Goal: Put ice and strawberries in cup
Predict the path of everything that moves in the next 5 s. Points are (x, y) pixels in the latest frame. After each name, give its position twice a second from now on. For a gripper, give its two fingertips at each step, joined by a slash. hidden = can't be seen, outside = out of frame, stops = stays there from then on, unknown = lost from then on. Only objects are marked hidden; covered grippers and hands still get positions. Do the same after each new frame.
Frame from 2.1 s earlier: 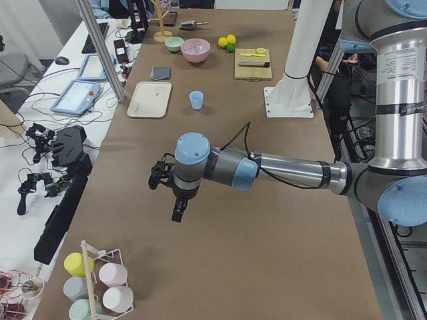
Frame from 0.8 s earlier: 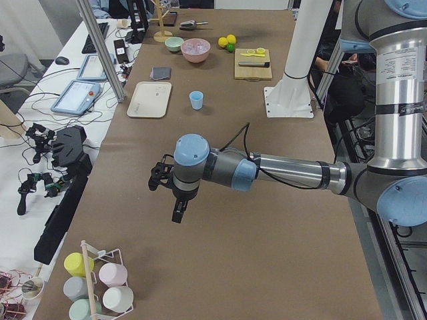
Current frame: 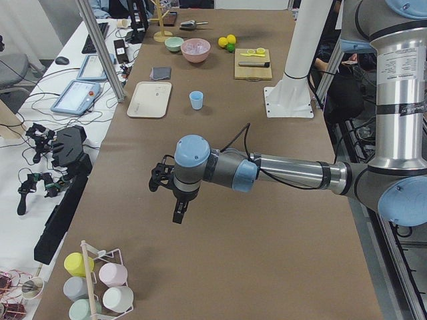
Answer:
robot's right gripper: (213, 6)/outside (213, 6)/outside (213, 6)/outside (213, 6)/outside (214, 6)/(214, 0) (213, 7)/(213, 1) (213, 8)/(213, 2) (210, 9)/(210, 3) (199, 22)/(198, 17) (199, 37)/(197, 32) (198, 47)/(196, 42)

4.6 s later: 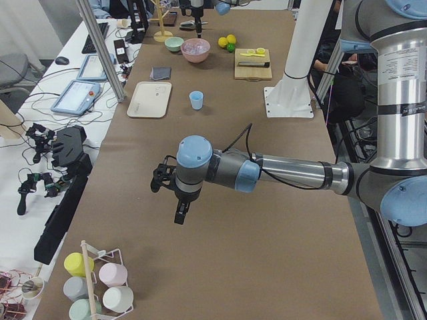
clear ice cube: (199, 51) (199, 51) (199, 51) (199, 51) (199, 51) (197, 50) (194, 48) (191, 45) (190, 50) (194, 63) (197, 77)
robot's right gripper: (200, 40)/(198, 35) (197, 49)/(196, 44) (198, 53)/(197, 48) (200, 55)/(198, 49) (200, 55)/(198, 50) (200, 55)/(199, 52) (198, 52)/(197, 50) (190, 47)/(190, 45) (190, 54)/(190, 52) (197, 73)/(197, 71) (199, 87)/(199, 86)

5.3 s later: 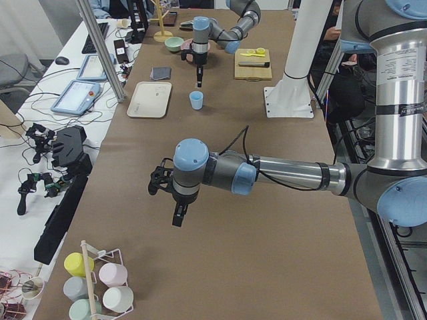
robot's left gripper: (178, 223)/(186, 200) (177, 223)/(185, 200) (176, 222)/(183, 200) (174, 221)/(182, 198) (172, 219)/(181, 196) (171, 218)/(179, 195) (170, 217)/(178, 194) stops
robot's right gripper: (199, 92)/(199, 90) (198, 94)/(199, 92) (197, 91)/(198, 86) (193, 61)/(195, 55) (191, 43)/(190, 37) (192, 43)/(190, 36) (193, 50)/(191, 43) (197, 55)/(195, 48) stops

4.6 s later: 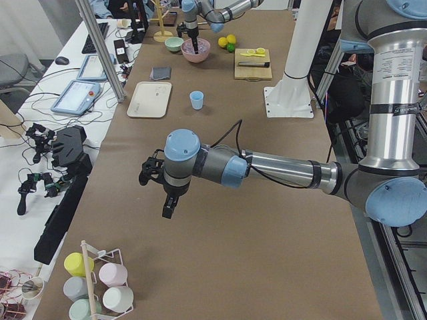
robot's right gripper: (197, 57)/(196, 51) (197, 57)/(196, 52) (196, 55)/(195, 53) (193, 49)/(192, 47) (195, 54)/(195, 53) (196, 77)/(196, 76) (197, 91)/(198, 89) (197, 94)/(198, 92) (196, 92)/(197, 86) (193, 70)/(195, 63) (195, 50)/(194, 43)

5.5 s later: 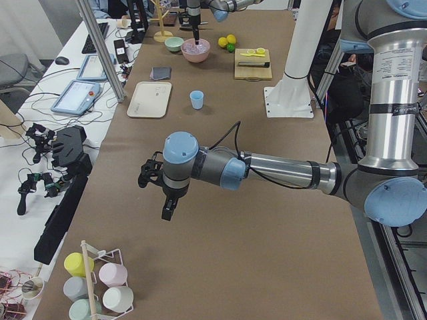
robot's right gripper: (197, 47)/(196, 40) (200, 52)/(198, 45) (202, 56)/(200, 49) (203, 57)/(201, 51) (203, 57)/(201, 52) (200, 55)/(200, 53) (193, 51)/(193, 48) (191, 56)/(191, 54) (193, 75)/(193, 73) (196, 91)/(197, 89) (198, 94)/(199, 92)

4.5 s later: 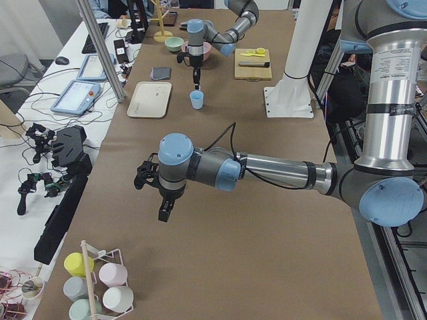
red strawberry: hidden hidden hidden hidden (181, 183) (181, 183) (181, 183) (181, 183) (181, 183) (178, 166) (172, 134)
robot's left gripper: (165, 218)/(174, 196) (165, 218)/(174, 196) (164, 214)/(173, 192) (163, 196)/(174, 177) (171, 184)/(177, 165) (181, 181)/(185, 163) (178, 183)/(181, 167) (176, 189)/(180, 173) (178, 189)/(181, 177) (180, 186)/(181, 180) (161, 153)/(162, 147)
robot's right gripper: (196, 91)/(197, 89) (198, 94)/(199, 92) (193, 90)/(196, 85) (188, 71)/(192, 67) (186, 50)/(188, 47) (188, 46)/(190, 43) stops

